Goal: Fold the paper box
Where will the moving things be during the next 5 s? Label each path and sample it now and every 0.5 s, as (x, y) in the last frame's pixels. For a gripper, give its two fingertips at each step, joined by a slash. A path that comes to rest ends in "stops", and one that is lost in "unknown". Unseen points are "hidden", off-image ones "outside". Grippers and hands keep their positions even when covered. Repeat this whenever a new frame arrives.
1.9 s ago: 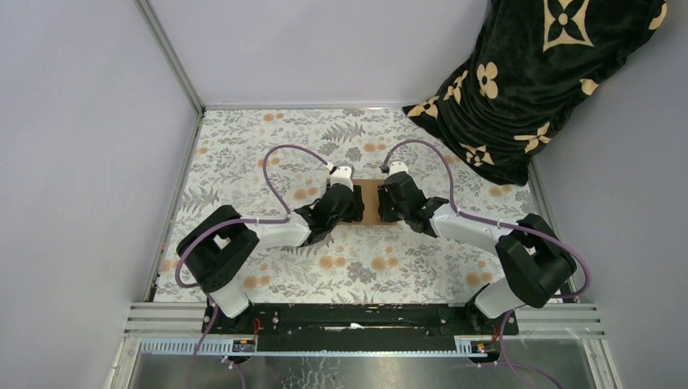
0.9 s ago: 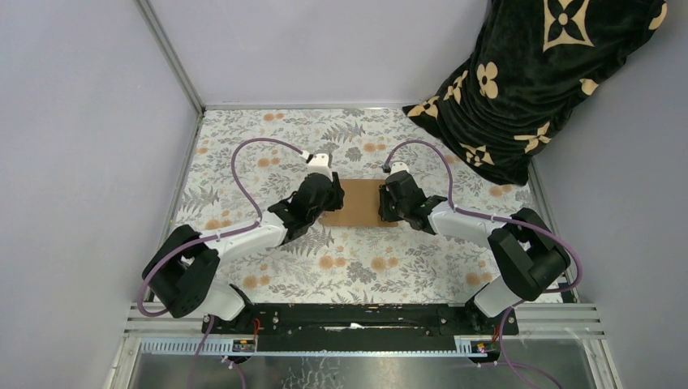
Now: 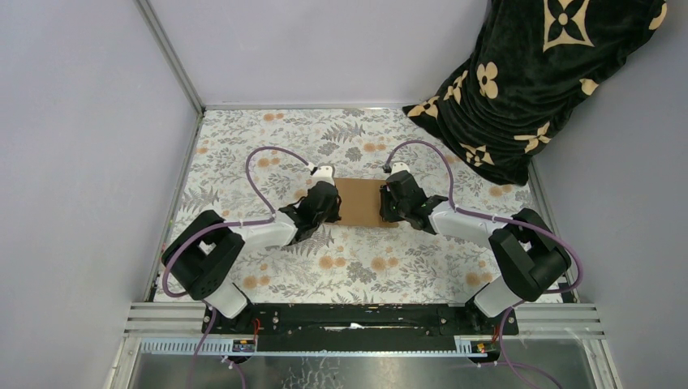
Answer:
brown cardboard box: (360, 202) (360, 202) (360, 202) (360, 202) (360, 202) (360, 202) (360, 202) (359, 199) (360, 199) (363, 216) (363, 217)
robot's left gripper: (335, 206)/(337, 206) (323, 193)/(339, 193) (300, 215)/(324, 211) (309, 206)/(330, 204) (317, 210)/(336, 209) (321, 210)/(339, 209) (324, 210)/(341, 210) (324, 209)/(342, 209) (324, 203)/(341, 205) (325, 208)/(343, 210) (323, 214)/(342, 216)
robot's right gripper: (381, 212)/(385, 211) (378, 198)/(397, 195) (397, 211)/(419, 215) (386, 207)/(403, 211) (384, 206)/(400, 210) (381, 207)/(395, 212) (380, 205)/(394, 210) (380, 204)/(393, 209) (383, 197)/(396, 200) (387, 196)/(400, 198) (388, 211)/(402, 216)

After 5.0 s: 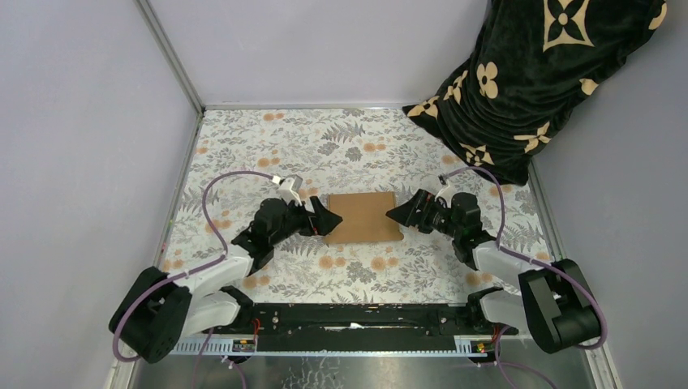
robot's left gripper: (323, 216)/(342, 217) (325, 224)/(344, 224) (329, 223)/(347, 224) (331, 224)/(349, 225) (331, 225)/(349, 226) (331, 226)/(349, 227) stops

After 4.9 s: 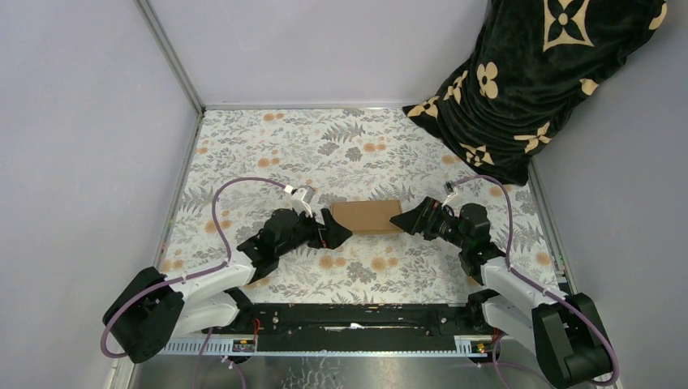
brown cardboard box: (367, 217) (367, 219) (367, 221) (367, 223) (367, 226) (367, 227) (367, 227) (367, 227) (366, 227) (362, 228) (360, 230)
robot's left gripper: (333, 229)/(352, 232) (333, 228)/(353, 231) (331, 227)/(352, 229) (330, 226)/(351, 228) (330, 228)/(351, 231) (330, 230)/(351, 232) (328, 230)/(349, 233) (312, 218)/(335, 220) (310, 199)/(339, 201) (302, 183)/(329, 190) (309, 190)/(335, 198)
robot's right gripper: (391, 219)/(404, 222) (392, 217)/(405, 221) (393, 213)/(405, 220) (394, 211)/(405, 219) (394, 213)/(405, 220) (394, 214)/(405, 221) (394, 219)/(406, 226) (404, 214)/(422, 216) (419, 195)/(446, 194) (409, 220)/(423, 216) (408, 213)/(424, 207)

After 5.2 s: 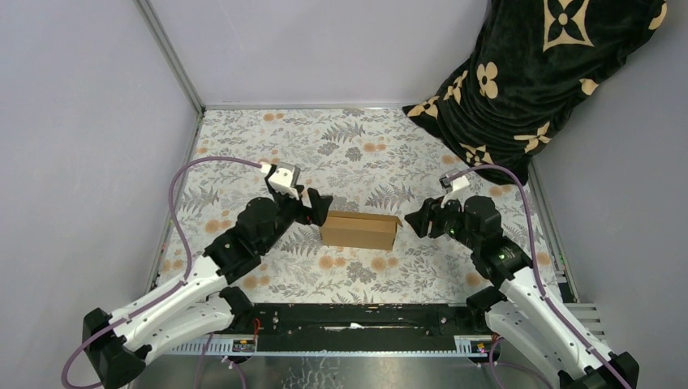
robot's left gripper: (306, 187)/(332, 196) (311, 197)/(325, 202) (313, 198)/(322, 201) (308, 204)/(324, 209) (311, 207)/(322, 211) (311, 209)/(325, 214) (309, 209)/(323, 213) stops
robot's right gripper: (405, 216)/(419, 210) (397, 216)/(406, 211) (397, 218)/(403, 214) (398, 217)/(405, 213) (399, 218)/(405, 215) (397, 221)/(403, 217) stops

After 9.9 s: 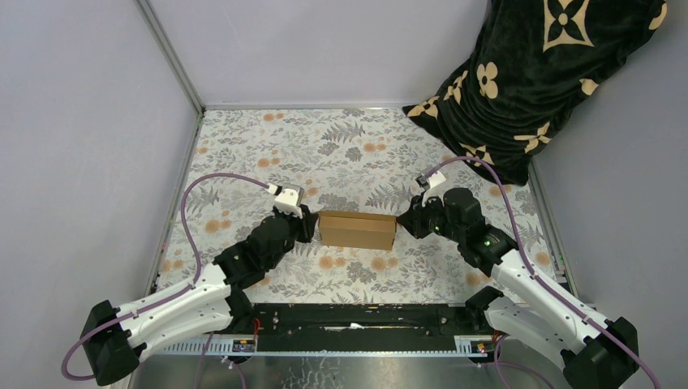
robot's left gripper: (311, 212)/(318, 214) (312, 212)/(317, 214) (313, 213)/(317, 214) (314, 214)/(317, 215) (314, 214)/(317, 215) (317, 215)/(320, 216) (318, 217)/(320, 218) (318, 218)/(320, 219) (321, 221)/(323, 222) stops

